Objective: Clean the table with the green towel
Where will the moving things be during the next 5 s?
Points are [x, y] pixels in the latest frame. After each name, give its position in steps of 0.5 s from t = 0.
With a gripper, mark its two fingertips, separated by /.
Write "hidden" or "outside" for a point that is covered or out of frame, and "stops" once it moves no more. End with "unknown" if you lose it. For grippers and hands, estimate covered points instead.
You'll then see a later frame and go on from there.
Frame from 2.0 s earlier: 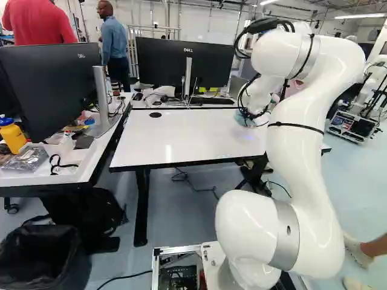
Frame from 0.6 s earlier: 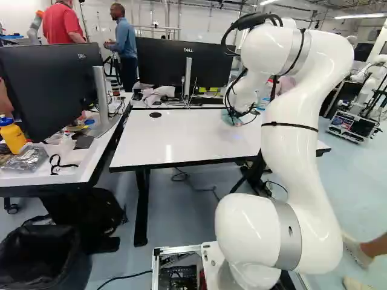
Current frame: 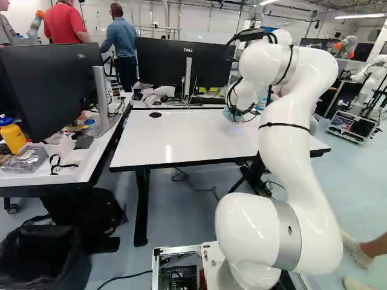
green towel: [233, 115] [238, 114] [244, 117] [246, 119] [242, 120] [236, 119] [232, 117] [229, 117] [228, 118] [226, 121] [224, 125]
robot's right gripper: [233, 114]/[236, 114] [237, 112]/[240, 113] [243, 115]/[246, 115] [246, 117]/[249, 118] [242, 119]/[245, 119] [235, 118]/[238, 119] [231, 115]/[234, 116] [231, 114]/[234, 114] [228, 116]/[231, 116] [224, 119]/[228, 120] [223, 125]/[227, 125]

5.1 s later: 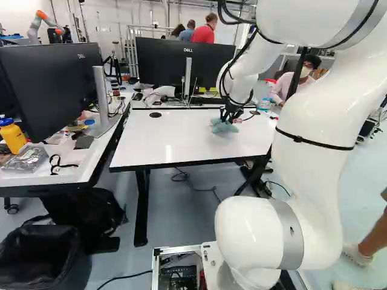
green towel: [224, 126] [225, 123] [230, 116] [234, 113] [234, 114] [233, 118] [232, 120] [233, 121] [233, 121] [231, 121] [227, 119]
robot's right gripper: [223, 125]/[227, 125] [224, 122]/[227, 123] [229, 114]/[233, 114] [234, 112]/[238, 112] [233, 113]/[237, 113] [232, 117]/[236, 117] [232, 118]/[235, 119] [232, 121]/[235, 122] [232, 121]/[235, 122] [231, 121]/[234, 121] [225, 118]/[228, 119]

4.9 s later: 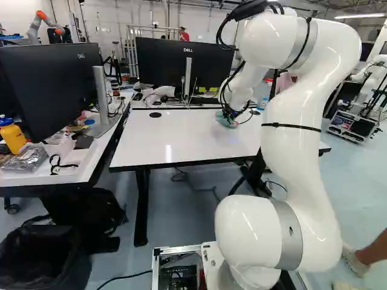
green towel: [226, 119] [230, 118] [236, 119] [238, 122] [233, 122] [229, 120] [229, 117] [234, 117] [239, 119] [241, 121] [235, 122]
robot's right gripper: [226, 119]/[229, 119] [229, 117]/[232, 118] [236, 119]/[239, 119] [238, 122]/[242, 122] [232, 122]/[236, 123] [227, 119]/[231, 120] [228, 116]/[231, 117] [234, 116]/[237, 116] [240, 118]/[243, 119] [240, 121]/[243, 122] [233, 121]/[237, 122]

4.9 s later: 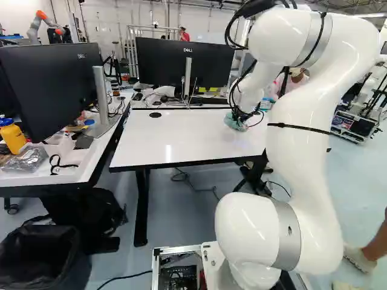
green towel: [236, 122] [231, 121] [232, 119] [230, 121] [228, 122] [227, 123] [231, 120] [234, 116] [236, 113] [238, 109] [241, 106]
robot's right gripper: [235, 122]/[238, 122] [230, 120]/[234, 121] [231, 118]/[234, 118] [229, 119]/[232, 120] [226, 121]/[230, 122] [226, 121]/[230, 122] [229, 119]/[233, 119] [233, 115]/[237, 116] [235, 111]/[238, 112] [237, 107]/[240, 108] [240, 104]/[243, 105]

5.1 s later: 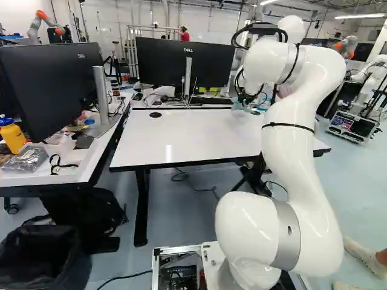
green towel: [241, 105] [241, 108] [241, 111] [241, 113] [241, 113] [241, 113] [241, 113] [240, 113] [242, 114] [244, 114] [246, 115]
robot's right gripper: [240, 104]/[244, 104] [241, 105]/[245, 105] [241, 108]/[244, 109] [240, 112]/[243, 113] [240, 113]/[243, 113] [240, 113]/[243, 114] [240, 113]/[243, 114] [235, 113]/[238, 114] [235, 111]/[238, 112] [242, 112]/[245, 113] [245, 115]/[249, 116]

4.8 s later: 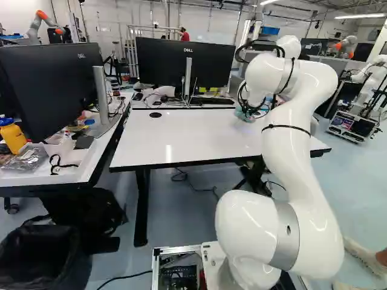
green towel: [245, 114] [247, 117] [242, 118] [238, 115] [238, 113] [244, 114] [246, 116] [244, 118] [239, 116] [237, 114] [236, 112]
robot's right gripper: [244, 114]/[247, 115] [246, 117]/[249, 118] [241, 118]/[244, 118] [237, 115]/[240, 116] [238, 113]/[241, 114] [244, 114]/[247, 114] [247, 117]/[250, 117] [243, 118]/[246, 118] [237, 115]/[240, 116] [236, 113]/[239, 114] [236, 110]/[239, 111]

